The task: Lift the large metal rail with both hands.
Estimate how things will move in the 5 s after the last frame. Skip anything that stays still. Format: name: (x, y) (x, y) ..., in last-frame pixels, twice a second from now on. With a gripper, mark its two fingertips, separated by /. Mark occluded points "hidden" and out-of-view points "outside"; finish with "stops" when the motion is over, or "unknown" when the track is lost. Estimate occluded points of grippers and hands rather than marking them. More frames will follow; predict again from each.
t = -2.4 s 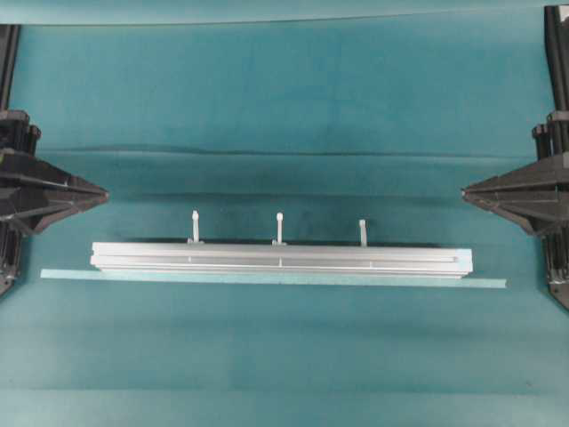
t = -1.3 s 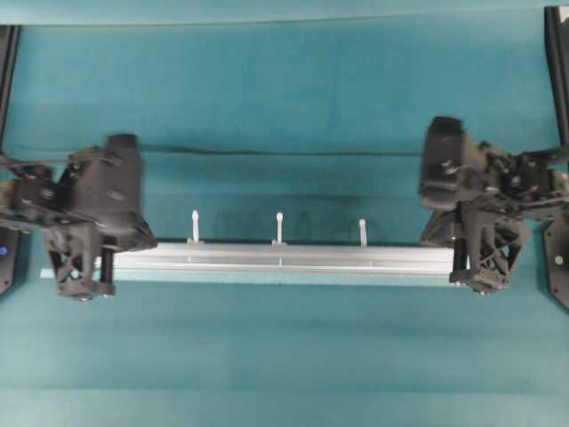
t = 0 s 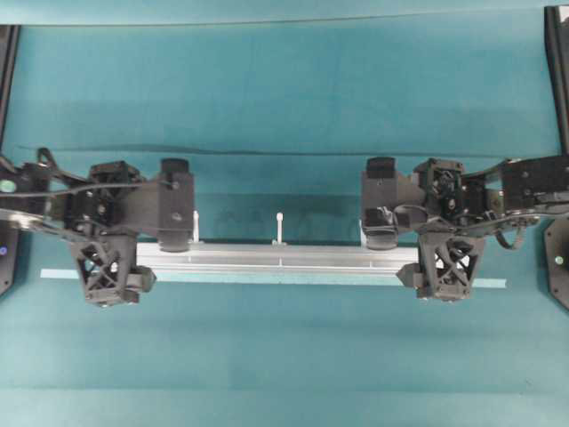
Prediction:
large silver metal rail: (282, 260) (282, 260) (282, 260) (282, 260) (282, 260) (281, 260) (281, 254) (285, 239) (288, 227) (290, 214) (291, 201)
left gripper: (156, 278)/(158, 229) (165, 281)/(167, 232) (174, 283)/(176, 236) (179, 284)/(181, 238) (182, 279)/(183, 245) (184, 273)/(185, 252) (178, 267)/(179, 245) (166, 255)/(167, 228) (155, 245)/(156, 216) (145, 235)/(145, 202) (132, 225)/(132, 187)
right gripper: (396, 275)/(397, 226) (390, 280)/(391, 232) (384, 285)/(385, 239) (385, 287)/(384, 242) (386, 282)/(385, 248) (386, 276)/(385, 254) (394, 270)/(393, 247) (415, 257)/(414, 230) (434, 250)/(434, 219) (453, 243)/(453, 208) (467, 236)/(468, 198)

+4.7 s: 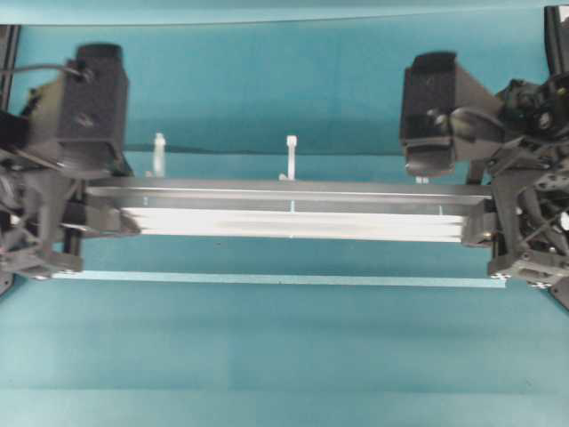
large silver metal rail: (292, 209) (291, 197) (288, 190) (288, 189) (294, 200) (291, 217) (288, 231) (284, 243) (281, 251) (279, 255) (281, 258)
left gripper: (141, 231)/(141, 196) (127, 221)/(127, 182) (120, 214)/(121, 174) (120, 214)/(121, 174) (137, 216)/(140, 181) (157, 232)/(159, 203) (169, 247)/(171, 221) (177, 258)/(178, 234) (179, 265)/(180, 242) (181, 268)/(182, 246) (184, 272)/(185, 249)
right gripper: (461, 240)/(461, 204) (471, 234)/(472, 195) (473, 227)/(474, 186) (474, 227)/(475, 186) (461, 234)/(462, 198) (434, 242)/(434, 212) (415, 250)/(415, 224) (400, 260)/(400, 235) (390, 267)/(390, 244) (387, 270)/(387, 248) (389, 272)/(388, 250)

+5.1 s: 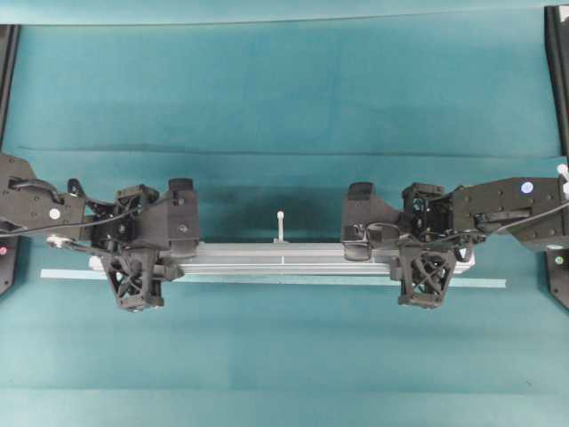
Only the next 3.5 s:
left gripper: (184, 272)/(185, 250) (183, 273)/(184, 251) (184, 274)/(185, 251) (185, 273)/(186, 250) (185, 272)/(186, 250) (179, 275)/(183, 243) (171, 272)/(176, 225) (172, 262)/(172, 213)
right gripper: (389, 272)/(389, 251) (388, 272)/(388, 251) (389, 272)/(388, 251) (389, 272)/(389, 251) (390, 276)/(390, 249) (390, 281)/(390, 243) (386, 273)/(390, 226) (381, 255)/(389, 206)

